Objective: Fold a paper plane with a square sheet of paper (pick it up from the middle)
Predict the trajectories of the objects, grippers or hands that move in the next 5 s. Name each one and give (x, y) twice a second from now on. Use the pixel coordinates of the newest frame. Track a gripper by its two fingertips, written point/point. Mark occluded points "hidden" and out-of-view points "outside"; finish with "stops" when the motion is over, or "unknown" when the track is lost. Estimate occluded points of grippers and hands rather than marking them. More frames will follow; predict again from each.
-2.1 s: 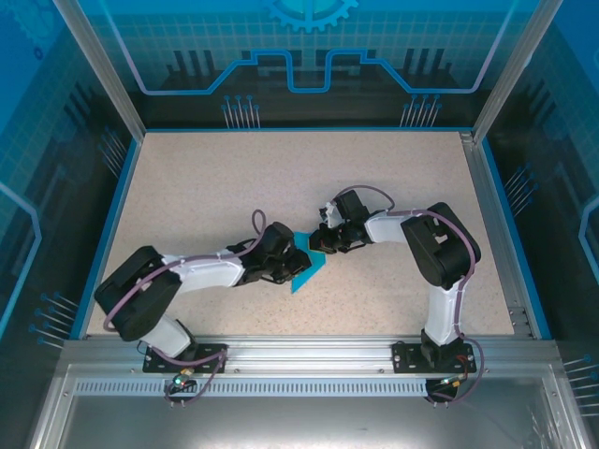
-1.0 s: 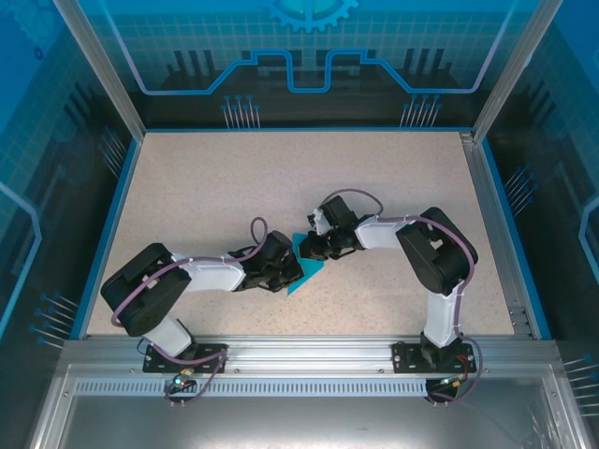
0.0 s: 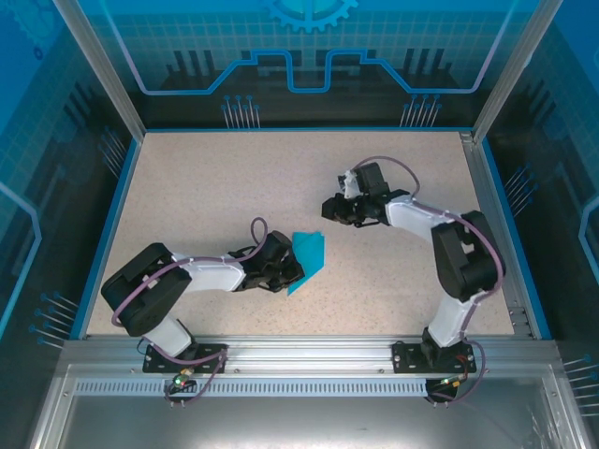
robot's left gripper: (300, 277)/(302, 276) (290, 260)/(301, 255) (283, 260)/(297, 256) (284, 264)/(296, 261) (285, 268)/(294, 265) stops
robot's right gripper: (321, 214)/(326, 216) (325, 244)/(335, 248) (317, 257)/(329, 263) (315, 260)/(326, 265) (313, 261)/(324, 266) (316, 258)/(327, 264) (317, 260)/(326, 264) (313, 258)/(322, 263) (299, 247)/(310, 253) (298, 250)/(305, 253) (299, 246)/(300, 247)

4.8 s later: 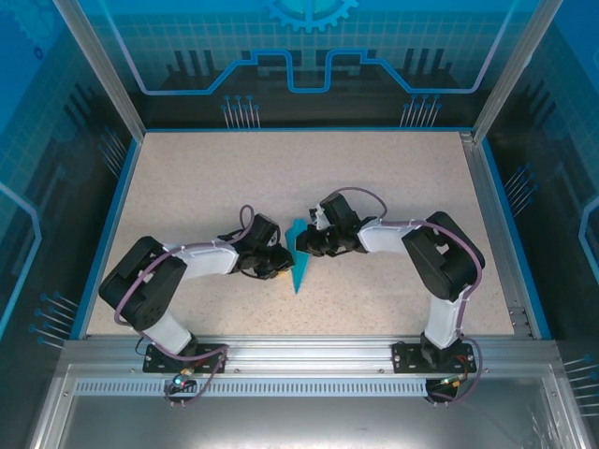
blue folded paper: (298, 250) (318, 236) (337, 236) (335, 246) (325, 253) (314, 259) (309, 260) stops
robot's left gripper: (286, 269)/(292, 265) (278, 257)/(286, 252) (262, 258)/(271, 252) (257, 261)/(267, 254) (258, 264)/(269, 258) (267, 264)/(277, 257) (272, 264)/(283, 257) (280, 265)/(291, 257) (282, 260)/(293, 252) stops
robot's right gripper: (295, 248)/(298, 249) (312, 233)/(313, 233) (346, 225)/(348, 224) (318, 251)/(324, 248) (304, 241)/(324, 242) (312, 248)/(315, 249) (311, 254)/(315, 255) stops

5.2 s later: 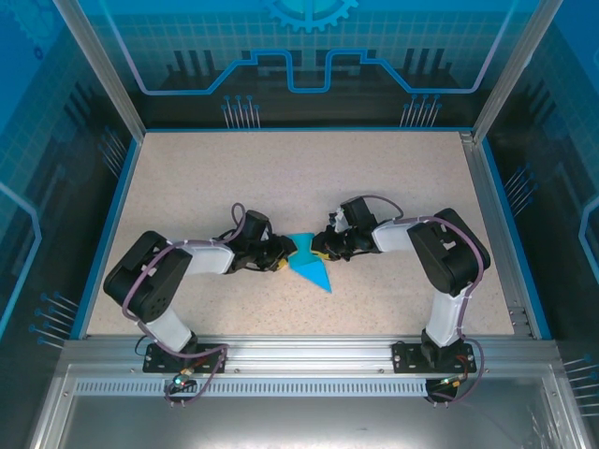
robot's right gripper: (311, 251)/(315, 254) (311, 251)/(315, 253) (319, 247)/(328, 252) (329, 248)/(342, 247) (332, 240)/(350, 239) (340, 242)/(361, 244) (341, 238)/(362, 241) (334, 242)/(346, 244) (314, 259)/(326, 253) (310, 288)/(318, 274) (311, 279)/(317, 268)

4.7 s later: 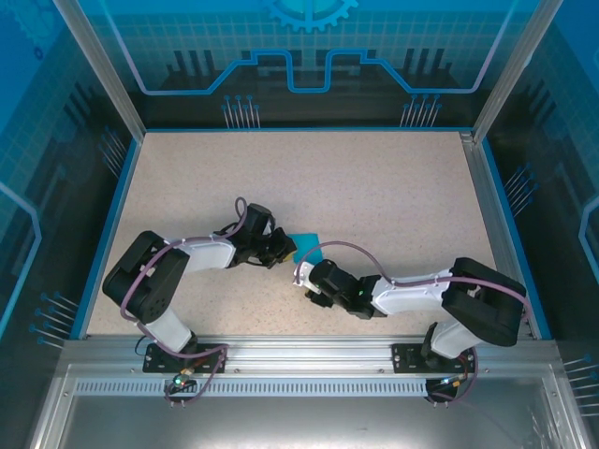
robot's left gripper: (295, 252)/(296, 251) (295, 251)/(296, 250) (295, 251)/(296, 249) (295, 251)/(297, 249) (288, 258)/(298, 248) (290, 253)/(299, 243) (294, 248)/(295, 247) (294, 248)/(295, 248) (292, 250)/(296, 246) (267, 243)/(281, 231) (263, 249)/(277, 237)
robot's right gripper: (311, 285)/(317, 271) (312, 277)/(317, 267) (312, 276)/(317, 266) (313, 275)/(316, 268) (316, 271)/(318, 268) (316, 269)/(317, 266) (316, 271)/(319, 267) (315, 271)/(318, 265) (317, 268)/(317, 267) stops

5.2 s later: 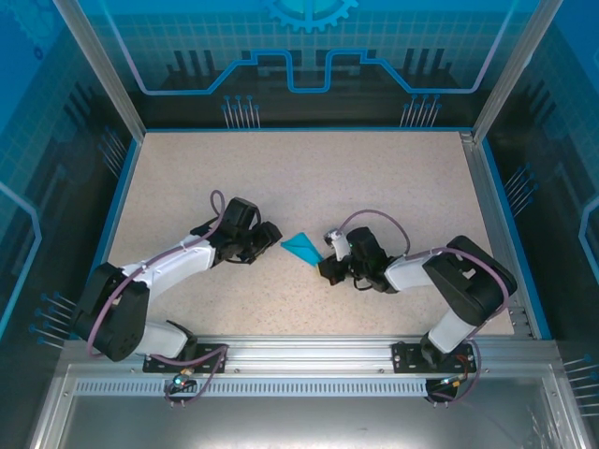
robot's left gripper: (263, 250)/(277, 238) (266, 249)/(280, 238) (274, 250)/(285, 240) (287, 250)/(296, 242) (297, 245)/(306, 238) (301, 246)/(310, 239) (303, 249)/(311, 242) (304, 235)/(315, 226) (304, 235)/(315, 226) (305, 245)/(316, 236) (308, 251)/(317, 243)

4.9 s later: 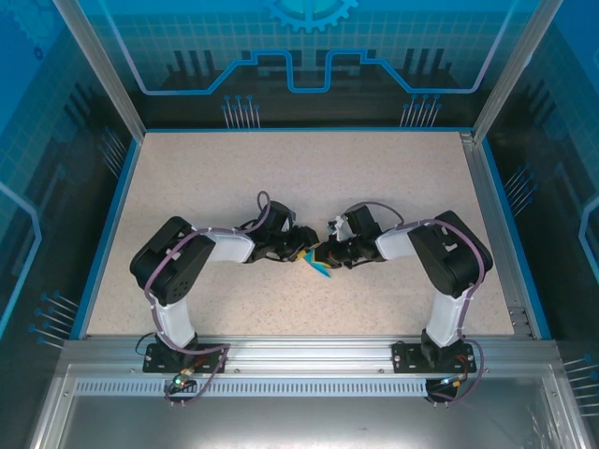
robot's right gripper: (313, 261)/(314, 261) (317, 265)/(319, 267) (319, 266)/(320, 267) (317, 275)/(318, 275) (322, 275)/(324, 276) (322, 281)/(322, 281) (324, 283)/(327, 283) (323, 277)/(329, 277) (321, 283)/(325, 283) (323, 284)/(324, 284) (327, 283)/(327, 283)

